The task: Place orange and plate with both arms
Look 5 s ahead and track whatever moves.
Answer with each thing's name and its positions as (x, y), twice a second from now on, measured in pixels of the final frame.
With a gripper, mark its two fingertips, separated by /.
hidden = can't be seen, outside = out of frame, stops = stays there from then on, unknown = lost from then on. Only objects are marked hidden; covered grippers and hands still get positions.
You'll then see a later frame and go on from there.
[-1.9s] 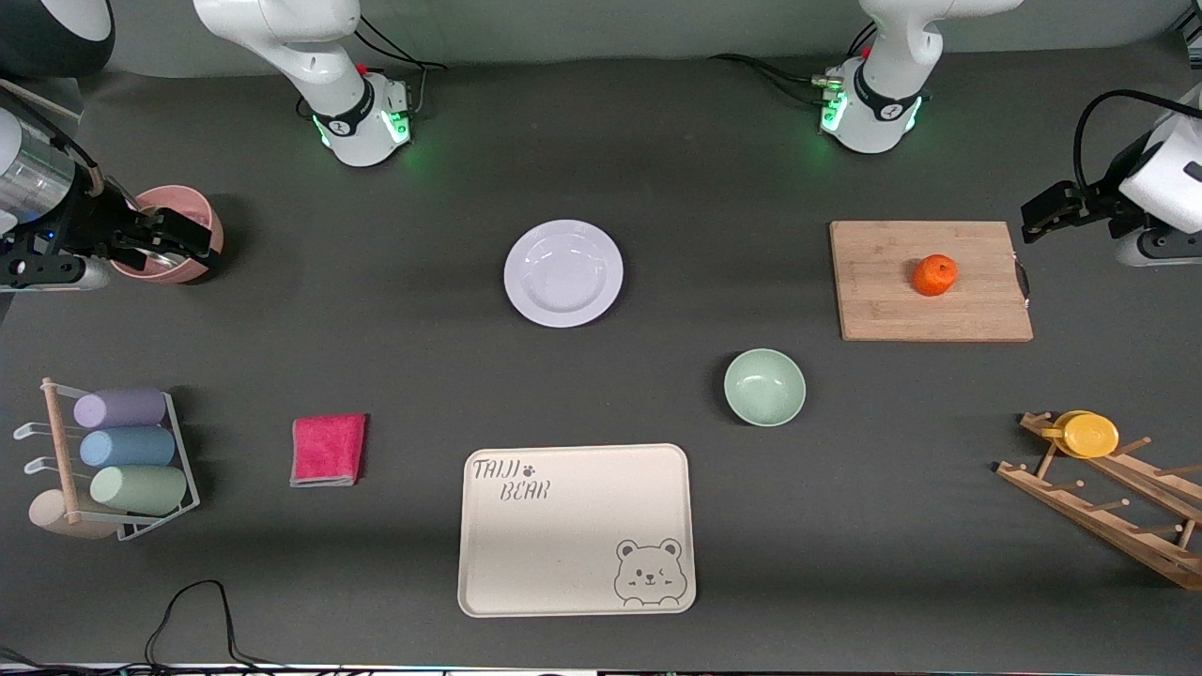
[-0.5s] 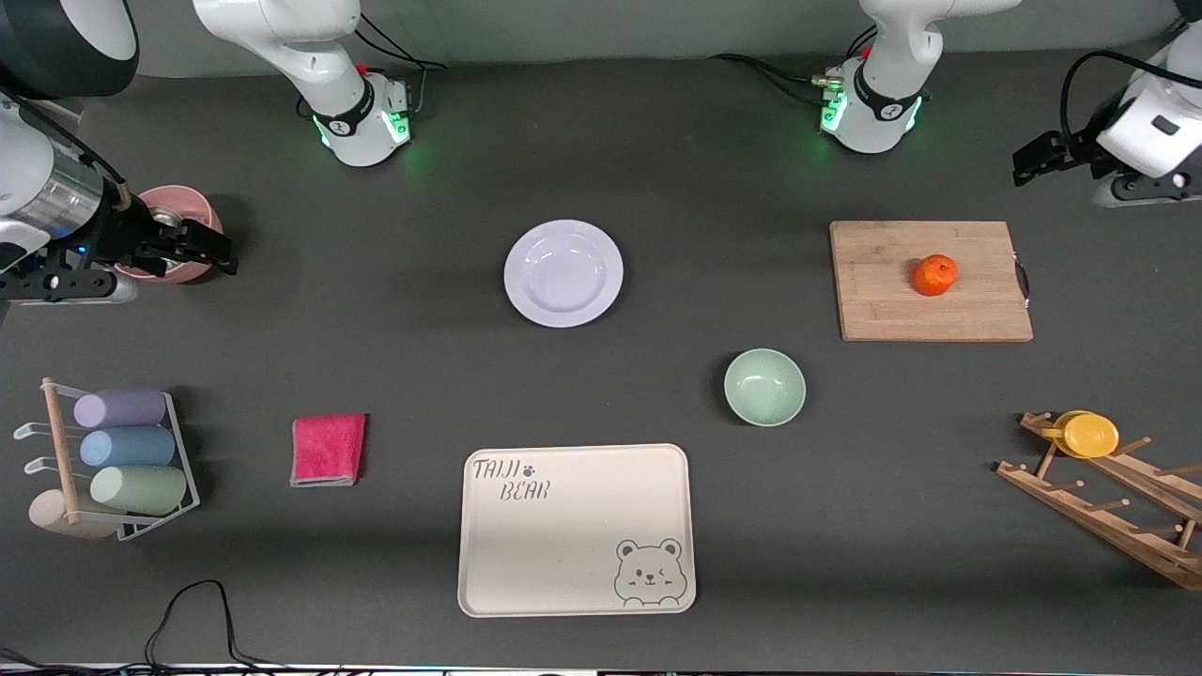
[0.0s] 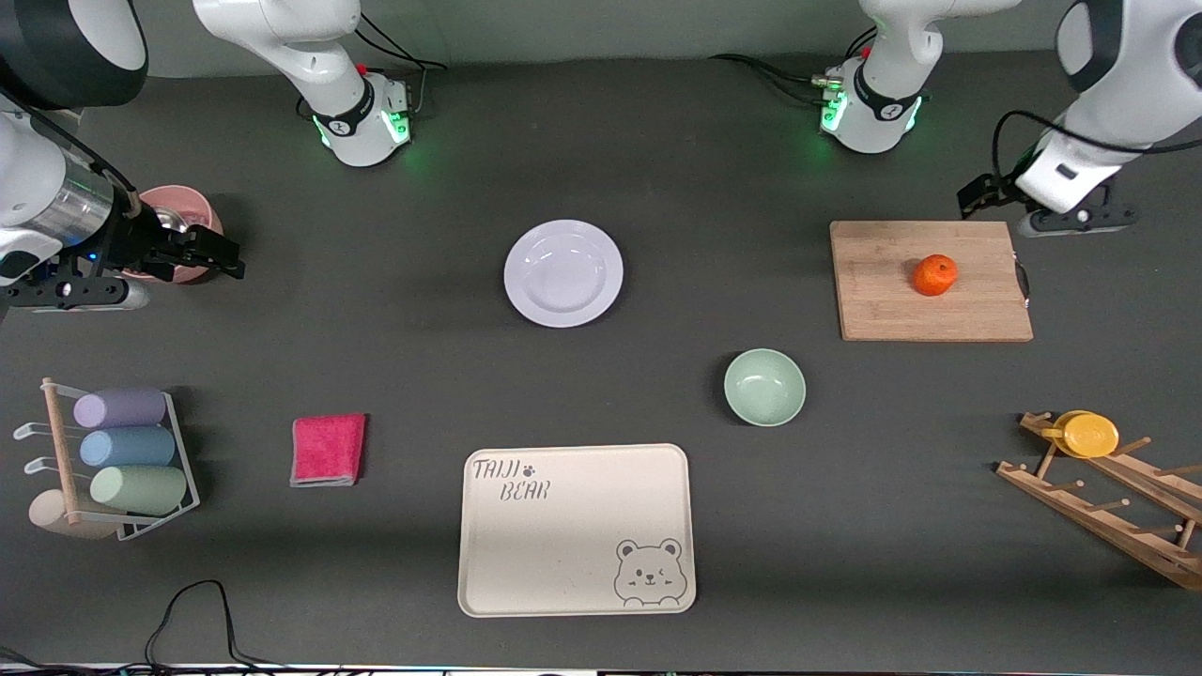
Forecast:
orange: (933, 274) (933, 274) (933, 274) (933, 274) (933, 274) (935, 277) (962, 277) (1031, 243) (954, 236) (782, 253) (619, 269)
robot's left gripper: (969, 211)/(1029, 206) (931, 251)/(984, 247) (922, 267)/(973, 264) (922, 274)/(971, 273) (919, 275)/(967, 273) (919, 278)/(953, 275) (928, 282)/(964, 281) (1015, 241)/(1065, 243) (942, 226)/(995, 226) (703, 255)/(749, 246) (597, 281)/(635, 269)
robot's right gripper: (174, 274)/(239, 272) (176, 276)/(240, 274) (191, 285)/(253, 283) (200, 296)/(260, 295) (209, 300)/(268, 299) (237, 301)/(291, 299) (301, 307)/(351, 303) (350, 308)/(390, 308) (374, 305)/(398, 300) (397, 309)/(415, 301) (415, 305)/(433, 297)

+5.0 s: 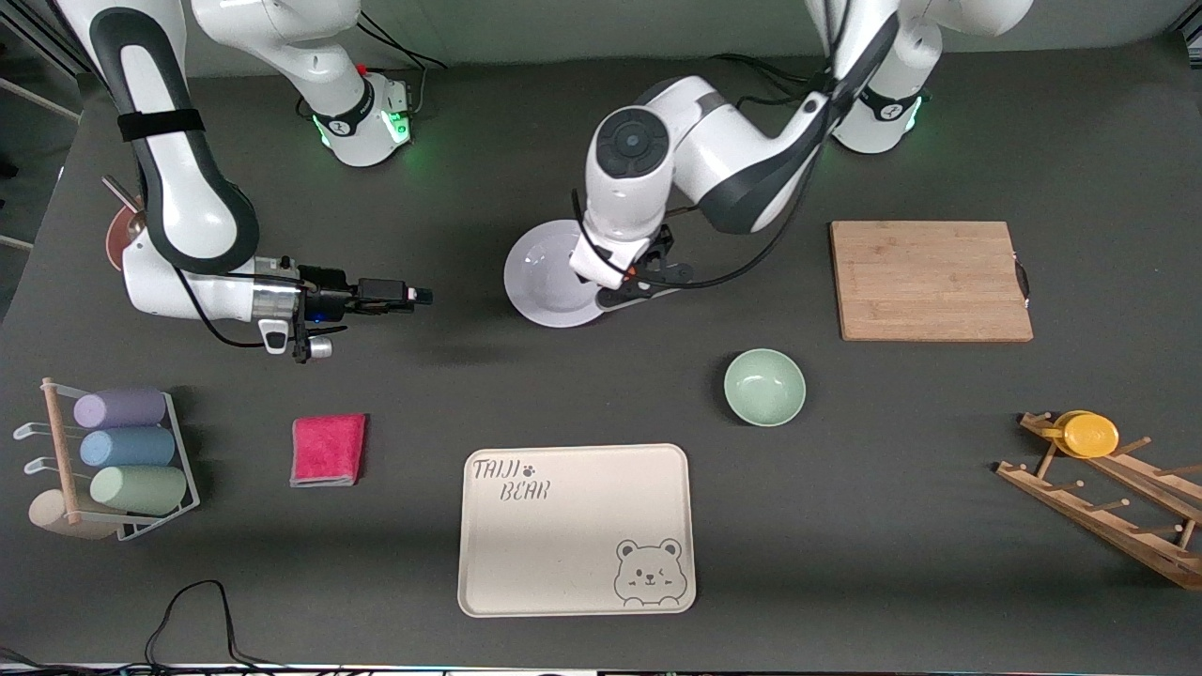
orange: (622, 269) (579, 277) (575, 280) (575, 280) (575, 280) (575, 280) (575, 280) (578, 278) (582, 282) (590, 319) (598, 355)
white plate: (563, 272) (563, 272) (563, 272) (563, 272) (563, 272) (563, 272) (563, 272) (566, 271) (570, 276) (579, 310) (587, 344)
robot's left gripper: (601, 280)/(639, 268) (560, 280)/(593, 269) (552, 283)/(583, 272) (547, 285)/(590, 270) (626, 319)/(679, 302) (812, 332)/(881, 321) (951, 312)/(1025, 308) (977, 291)/(1051, 286) (982, 248)/(1056, 243) (980, 244)/(1056, 238) (990, 240)/(1068, 233)
robot's right gripper: (414, 305)/(432, 297) (423, 302)/(440, 290) (442, 304)/(454, 290) (461, 315)/(468, 298) (481, 295)/(490, 279) (492, 287)/(504, 271) (507, 280)/(521, 261) (519, 276)/(529, 262) (530, 272)/(531, 271) (533, 286)/(534, 284) (543, 316)/(544, 314)

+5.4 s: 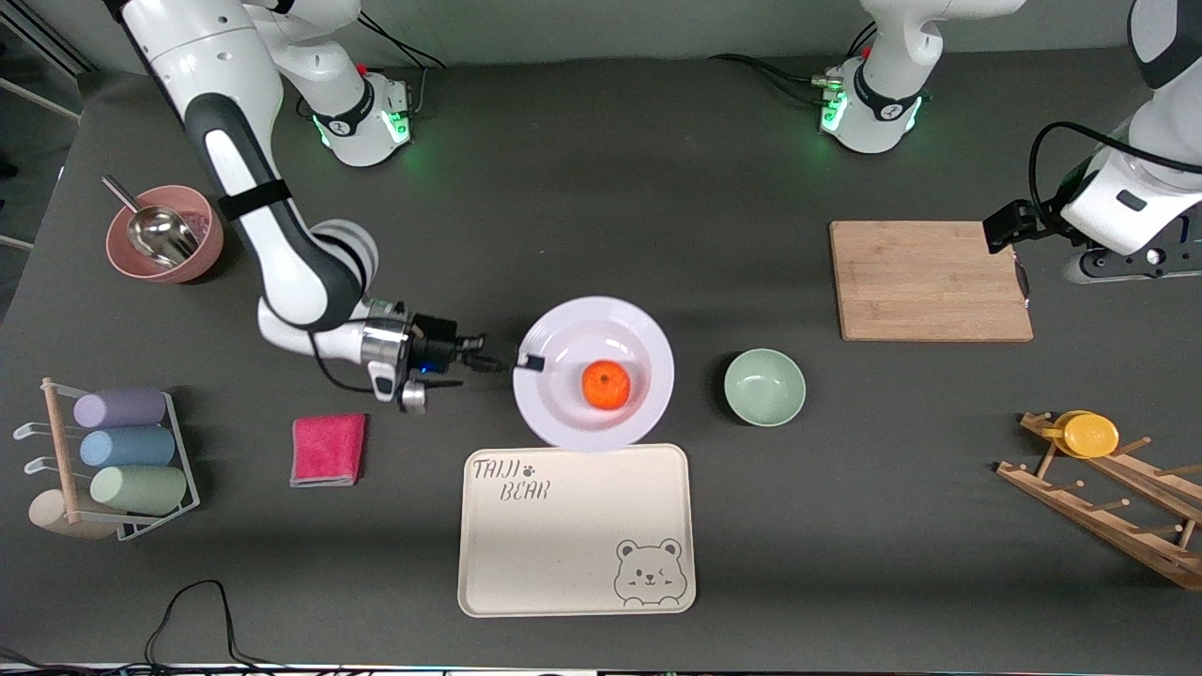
orange: (605, 385) (592, 444) (580, 503) (569, 553) stops
white plate: (594, 372) (582, 431) (571, 490) (562, 540) stops
robot's right gripper: (544, 363)/(545, 362) (536, 445)/(537, 445) (530, 496)/(531, 496) (515, 525)/(516, 525) (521, 525)/(523, 526) (517, 523)/(523, 523) (485, 528)/(515, 526) (439, 535)/(478, 528) (352, 492)/(398, 482) (217, 402)/(276, 389) (117, 301)/(189, 296)

